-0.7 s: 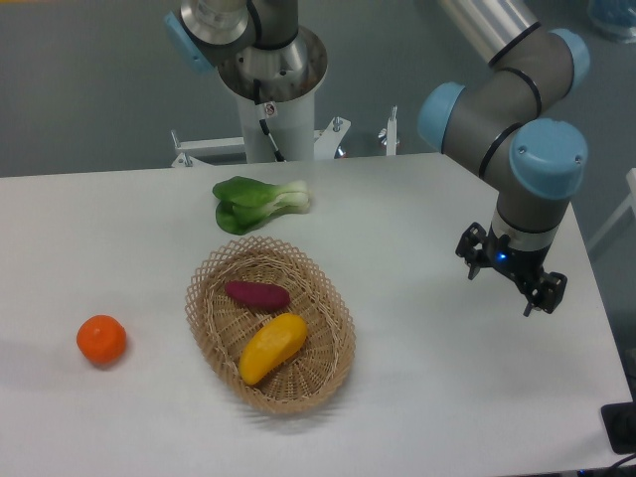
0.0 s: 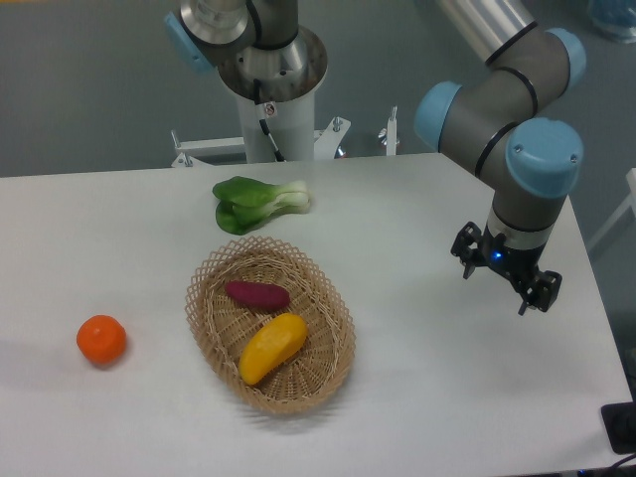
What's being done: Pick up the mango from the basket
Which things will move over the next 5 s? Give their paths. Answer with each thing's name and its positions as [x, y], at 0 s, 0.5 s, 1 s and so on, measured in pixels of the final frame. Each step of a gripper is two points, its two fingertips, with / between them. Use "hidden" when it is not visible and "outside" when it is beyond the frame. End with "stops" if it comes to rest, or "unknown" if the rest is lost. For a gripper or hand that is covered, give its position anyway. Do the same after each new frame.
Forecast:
yellow mango: [272, 348] [272, 348] [272, 348] [272, 348] [272, 348] [272, 348] [272, 348] [273, 348] [273, 349] [274, 347] [308, 342]
gripper: [521, 309]/[471, 276] [495, 309]/[444, 279] [440, 328]/[390, 298] [382, 332]/[333, 303] [336, 350]/[288, 321] [300, 372]/[252, 343] [292, 379]/[245, 353] [287, 378]/[240, 352] [277, 372]/[248, 357] [267, 368]/[254, 362] [288, 372]/[274, 365]

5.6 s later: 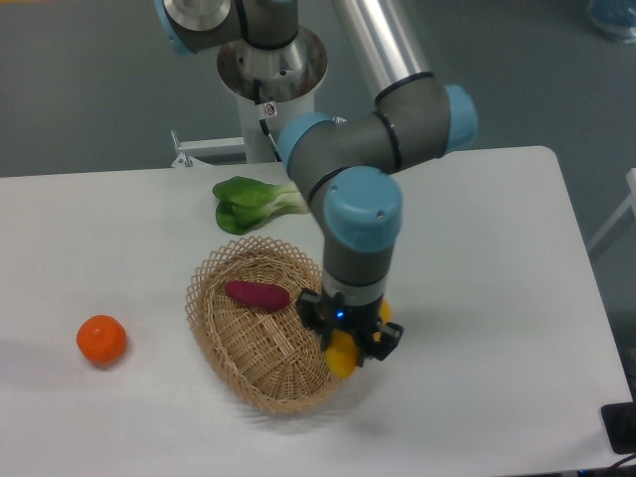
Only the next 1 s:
yellow mango: [357, 336] [410, 312] [456, 293]
gripper: [349, 358]/[333, 352] [408, 329]/[390, 320] [452, 313]/[433, 302]

